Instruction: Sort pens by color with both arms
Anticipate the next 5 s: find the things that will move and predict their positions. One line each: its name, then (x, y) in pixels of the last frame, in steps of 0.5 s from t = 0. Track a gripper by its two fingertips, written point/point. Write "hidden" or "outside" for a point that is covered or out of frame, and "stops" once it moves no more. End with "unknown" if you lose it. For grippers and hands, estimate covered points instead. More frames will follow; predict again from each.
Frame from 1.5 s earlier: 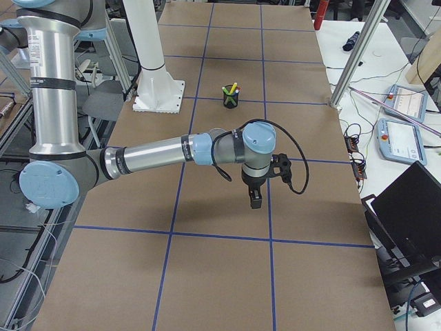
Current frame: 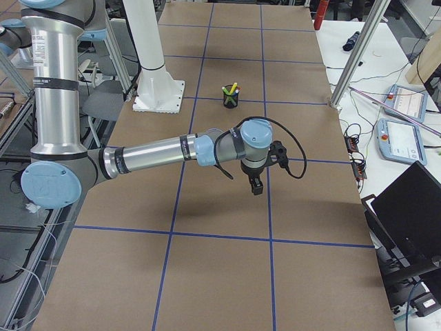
robot's right gripper: (247, 169)/(254, 190) (245, 153)/(254, 174) (242, 126)/(250, 145) (236, 103)/(245, 120) (226, 87)/(234, 102) (226, 83)/(234, 95) (231, 84)/(238, 94) (233, 87)/(239, 96) (233, 90)/(238, 96) (234, 92)/(236, 94) (235, 91)/(235, 92)

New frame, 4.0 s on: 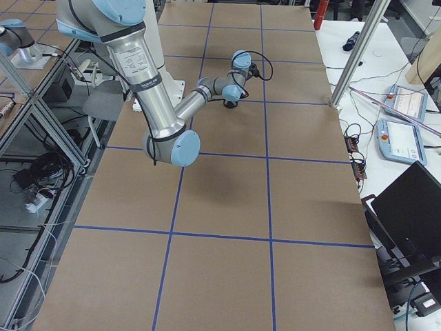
robot's right gripper: (233, 89)/(238, 96) (234, 92)/(236, 94) (235, 91)/(235, 92) (234, 90)/(234, 90) (234, 90)/(237, 94) (232, 87)/(241, 98) (231, 88)/(240, 99) (232, 88)/(239, 96) (234, 91)/(236, 94) (234, 88)/(236, 90) (233, 84)/(236, 86)

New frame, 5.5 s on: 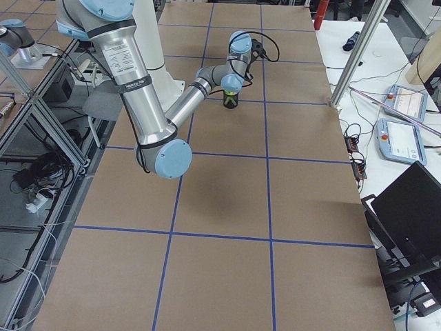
blue marker: hidden hidden (271, 94) (273, 101) (276, 113) (277, 119) (277, 118) (275, 113) (274, 110) stops
robot's left gripper: outside outside outside outside outside outside outside outside outside/(253, 4) (253, 16)/(255, 23) (242, 37)/(246, 47)
robot's right gripper: (242, 75)/(244, 78) (261, 78)/(263, 81) (269, 87)/(269, 90) (269, 97)/(269, 100) (272, 109)/(271, 111) (272, 115)/(271, 118) (272, 113)/(271, 117) (272, 108)/(271, 113) (270, 99)/(267, 114) (271, 115)/(268, 131) (268, 140)/(267, 158)

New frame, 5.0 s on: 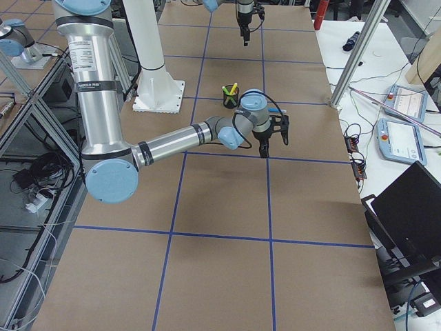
white marker with red cap: hidden hidden hidden hidden hidden hidden (232, 94) (241, 86) (251, 78) (265, 76) (285, 82)
robot's left gripper: (243, 36)/(246, 45) (242, 57)/(246, 69) (241, 73)/(245, 86) (237, 82)/(239, 94) (233, 87)/(235, 96) (234, 90)/(234, 93) (233, 87)/(233, 90) (234, 76)/(234, 79) (242, 63)/(242, 65) (261, 67)/(261, 69) (281, 75)/(281, 76)
robot's right gripper: (268, 138)/(267, 155) (264, 153)/(263, 172) (262, 159)/(261, 178) (261, 161)/(261, 180) (261, 163)/(261, 182) (261, 164)/(261, 183) (261, 166)/(261, 185) (261, 165)/(261, 184) (262, 164)/(262, 183) stops

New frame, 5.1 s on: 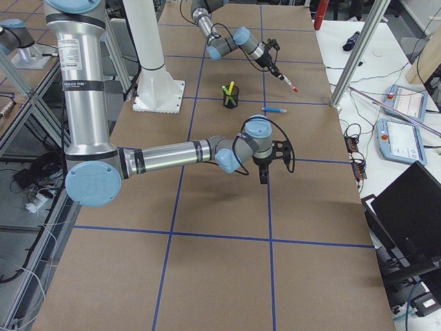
white marker with red cap: (289, 83) (288, 88) (287, 94) (279, 105) stops
robot's left gripper: (283, 77)/(283, 79) (283, 84)/(283, 86) (280, 88)/(281, 89) (277, 87)/(279, 92) (276, 76)/(278, 84) (271, 52)/(271, 60) (266, 34)/(264, 41) (266, 26)/(263, 33) stops
robot's right gripper: (265, 163)/(265, 182) (265, 163)/(266, 182) (265, 163)/(266, 182) (266, 162)/(266, 181) (273, 149)/(272, 168) (276, 122)/(272, 139) (256, 96)/(249, 110) (235, 81)/(230, 92) (227, 83)/(226, 91) (224, 86)/(225, 92) (225, 88)/(226, 91)

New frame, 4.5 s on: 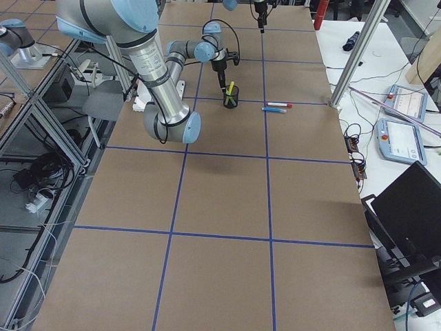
green highlighter: (229, 96) (229, 96) (229, 96) (235, 90) (246, 77) (259, 76) (274, 81) (287, 86) (287, 89) stops
robot's right gripper: (224, 86)/(225, 92) (225, 88)/(226, 91) (225, 89)/(225, 91) (227, 85)/(227, 86) (237, 69)/(238, 70) (254, 66)/(255, 67) (276, 70)/(276, 71) (279, 80)/(280, 82) (279, 84)/(280, 85) stops

